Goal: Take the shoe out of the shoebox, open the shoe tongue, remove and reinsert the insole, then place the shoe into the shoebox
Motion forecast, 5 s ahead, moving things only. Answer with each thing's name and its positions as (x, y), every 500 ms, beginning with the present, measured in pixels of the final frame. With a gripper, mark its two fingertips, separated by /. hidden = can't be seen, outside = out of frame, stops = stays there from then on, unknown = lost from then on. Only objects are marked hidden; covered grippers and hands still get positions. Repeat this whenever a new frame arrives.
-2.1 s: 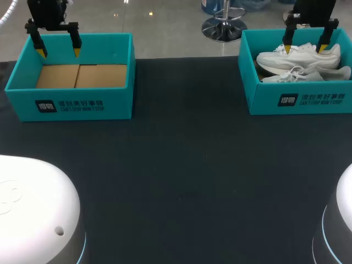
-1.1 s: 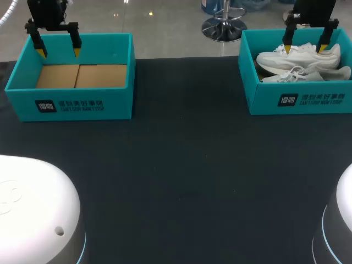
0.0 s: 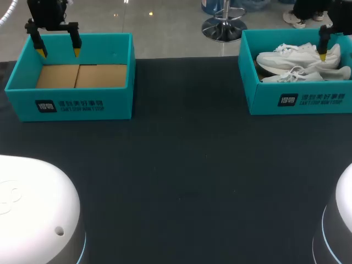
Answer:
white sneaker: (304, 81) (304, 81) (304, 81) (304, 81) (304, 81) (304, 82) (303, 82) (304, 82) (307, 82) (310, 77) (314, 55)
right gripper: (323, 62)/(351, 61) (326, 61)/(351, 61) (326, 61)/(351, 62) (329, 68)/(351, 69) (333, 71)/(351, 71) (333, 74)/(351, 75) (334, 78)/(351, 78) (335, 80)/(350, 81) (341, 76)/(350, 76) (346, 67)/(350, 67) (350, 38)/(351, 39)

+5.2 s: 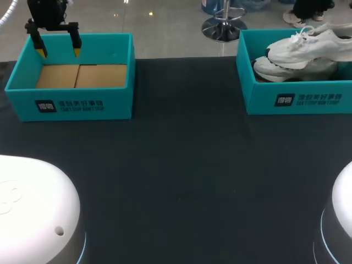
white sneaker: (315, 47) (303, 31) (300, 31) (288, 39) (261, 60) (242, 80) (223, 101) (208, 121) (198, 141) (200, 162) (201, 167)
right gripper: (351, 26)/(351, 27) (350, 7)/(351, 8) (349, 8)/(351, 8) (338, 16)/(342, 17) (312, 37)/(319, 37) (296, 61)/(303, 62) (280, 85)/(286, 86) (265, 109)/(271, 111) (252, 133)/(258, 135) (250, 149)/(255, 150) (244, 150)/(258, 148)

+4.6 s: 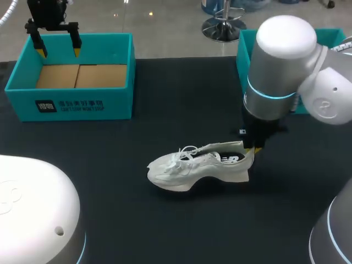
right gripper: (249, 152)/(255, 153) (242, 149)/(258, 147) (236, 145)/(262, 140) (241, 147)/(264, 135) (249, 149)/(260, 129) (264, 157)/(259, 130) (273, 163)/(260, 133) (279, 164)/(266, 135) (293, 165)/(281, 135) (295, 166)/(286, 137) (291, 166)/(283, 138)

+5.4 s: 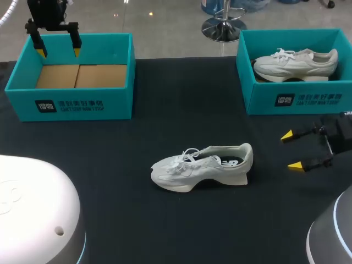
left gripper: (45, 58)/(77, 57) (45, 58)/(77, 57) (45, 58)/(77, 57) (45, 58)/(77, 57) (45, 58)/(77, 57) (45, 58)/(77, 57) (45, 58)/(77, 57) (46, 57)/(78, 57) (60, 65)/(92, 64) (106, 108)/(140, 112) (121, 122)/(154, 126)
right gripper: (287, 166)/(281, 139) (282, 170)/(277, 143) (275, 174)/(270, 146) (258, 174)/(256, 146) (247, 176)/(245, 148) (240, 178)/(239, 150) (237, 179)/(236, 154) stops

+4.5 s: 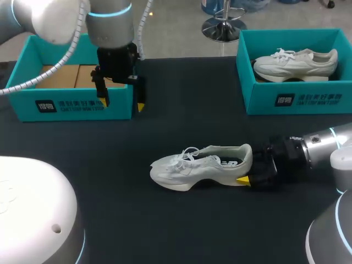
left gripper: (106, 108)/(140, 112) (121, 122)/(154, 126) (135, 135)/(169, 141) (161, 143)/(195, 147) (183, 150)/(217, 154) (191, 158)/(222, 161) (193, 161)/(219, 165) (195, 160)/(212, 163) (196, 156)/(204, 158) (189, 153)/(201, 153) (182, 149)/(198, 148)

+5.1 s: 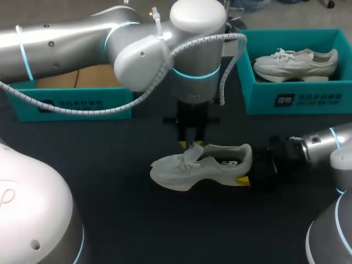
left gripper: (185, 148)/(196, 147) (180, 150)/(184, 150) (167, 154)/(173, 154) (165, 145)/(185, 148) (166, 134)/(195, 143) (178, 121)/(201, 142) (189, 121)/(204, 146) (209, 125)/(215, 149) (217, 130)/(218, 152) (216, 151)/(217, 164) (216, 164)/(216, 174)

